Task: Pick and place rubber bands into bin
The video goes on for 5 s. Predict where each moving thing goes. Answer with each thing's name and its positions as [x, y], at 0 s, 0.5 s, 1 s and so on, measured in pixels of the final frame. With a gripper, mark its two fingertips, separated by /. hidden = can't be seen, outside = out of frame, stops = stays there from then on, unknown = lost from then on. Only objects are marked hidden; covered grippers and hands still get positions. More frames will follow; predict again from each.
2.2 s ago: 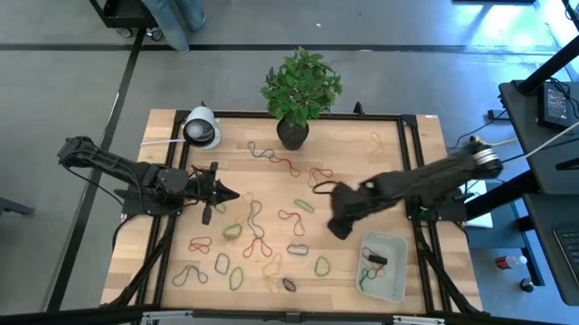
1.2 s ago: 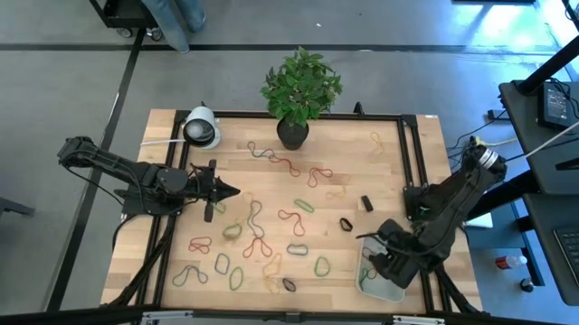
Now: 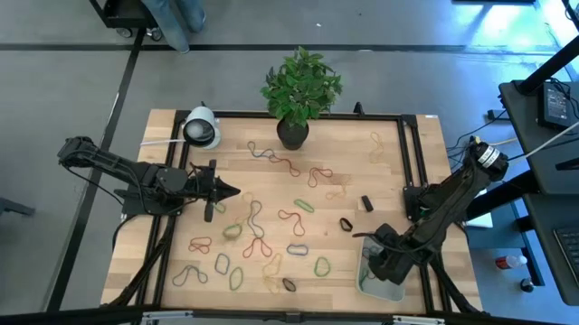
green rubber band: [219, 207] [219, 207] hidden hidden hidden hidden hidden hidden hidden [376, 255] [377, 255]
robot's left gripper: [241, 192]/[241, 192] [243, 194]/[243, 194] [218, 195]/[219, 200] [209, 196]/[213, 201] [211, 199]/[214, 202] [219, 201]/[219, 201] [243, 198]/[243, 198] [290, 203]/[290, 204] [350, 228]/[350, 228] [383, 247]/[383, 248] [380, 248]/[380, 253]
robot's right gripper: [385, 260]/[390, 256] [380, 246]/[381, 245] [367, 210]/[367, 210] [362, 203]/[362, 202] [361, 203]/[362, 202] [361, 199]/[361, 199] [360, 201]/[360, 201] [361, 190]/[361, 190] [359, 181]/[359, 181] stops

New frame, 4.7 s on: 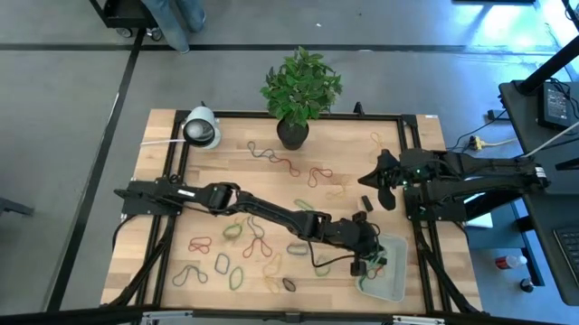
robot's left gripper: [384, 251]/[384, 251] [377, 247]/[377, 256] [368, 246]/[368, 257] [366, 244]/[366, 252] [349, 247]/[349, 247] [303, 230]/[303, 230] [263, 213]/[263, 213] [251, 214]/[251, 214] stops
robot's right gripper: [358, 182]/[358, 181] [358, 182]/[358, 181] [358, 182]/[358, 181] [358, 182]/[358, 181] [358, 182]/[358, 181] [334, 177]/[335, 173] [322, 170]/[326, 164] [318, 175]/[322, 169] [322, 176]/[322, 176] [335, 187]/[335, 187] [373, 224]/[373, 224]

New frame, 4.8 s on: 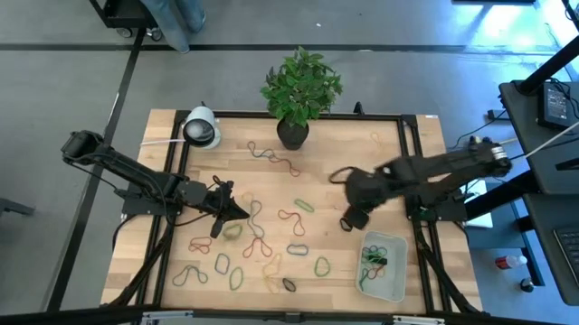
robot's left gripper: [250, 217]/[250, 217] [251, 214]/[251, 214] [253, 208]/[253, 208] [253, 208]/[253, 208] [253, 208]/[253, 208] [253, 208]/[253, 208] [253, 206]/[253, 210] [247, 201]/[248, 207] [229, 209]/[231, 214] [230, 223]/[231, 229] [229, 228]/[229, 231]
robot's right gripper: [356, 206]/[356, 206] [390, 249]/[390, 249] [384, 266]/[384, 266] [382, 274]/[383, 272] [389, 276]/[393, 268] [371, 245]/[371, 244] [341, 198]/[341, 198] [335, 190]/[335, 190] [339, 197]/[339, 196] [333, 192]/[333, 191] [330, 191]/[330, 190]

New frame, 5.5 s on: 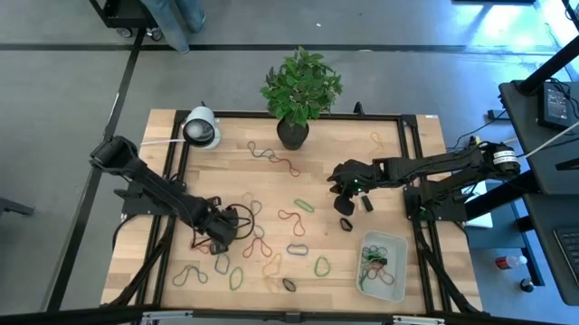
robot's left gripper: [225, 229]/[225, 229] [239, 228]/[239, 228] [294, 230]/[294, 230] [362, 244]/[362, 244] [377, 242]/[377, 243] [372, 244]/[373, 252] [357, 245]/[357, 246] [335, 245]/[335, 245] [305, 228]/[304, 228] [273, 208]/[273, 208] [262, 190]/[262, 190]
robot's right gripper: [330, 191]/[330, 190] [337, 193]/[337, 193] [352, 179]/[352, 179] [361, 176]/[361, 176] [365, 178]/[365, 178] [365, 178]/[365, 178] [365, 178]/[365, 177] [365, 174]/[365, 174] [359, 172]/[359, 172] [351, 170]/[351, 170] [349, 171]/[349, 171]

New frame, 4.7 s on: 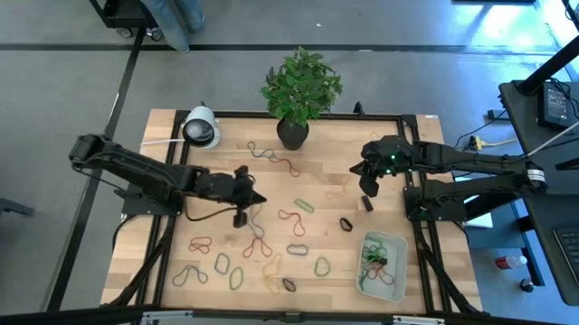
robot's left gripper: [266, 200]/[266, 200] [261, 186]/[261, 186] [260, 180]/[260, 180] [259, 177]/[259, 177] [259, 177]/[259, 177] [259, 177]/[259, 177] [257, 180]/[257, 180] [255, 184]/[255, 184] [242, 175]/[242, 175] [237, 177]/[237, 177] [237, 184]/[237, 184]
robot's right gripper: [350, 171]/[350, 170] [348, 171]/[348, 170] [348, 171]/[348, 170] [348, 170]/[348, 170] [347, 170]/[347, 170] [345, 168]/[345, 167] [339, 165]/[339, 164] [320, 168]/[321, 164] [318, 167]/[323, 161] [341, 174]/[348, 171] [341, 189]/[348, 186]

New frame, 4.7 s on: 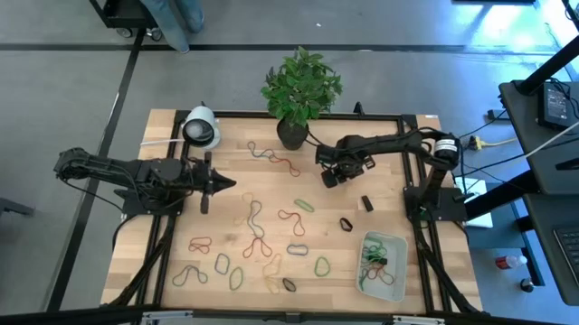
yellow rubber band: [336, 193] hidden hidden hidden hidden hidden hidden hidden hidden hidden [376, 259]
robot's right gripper: [344, 179]/[351, 176] [341, 192]/[345, 191] [341, 190]/[341, 190] [356, 205]/[356, 205] [382, 247]/[382, 247] [385, 257]/[385, 257] [382, 257]/[389, 255] [372, 254]/[378, 250] [349, 228]/[354, 223] [338, 215]/[342, 210] [345, 223]/[350, 218]

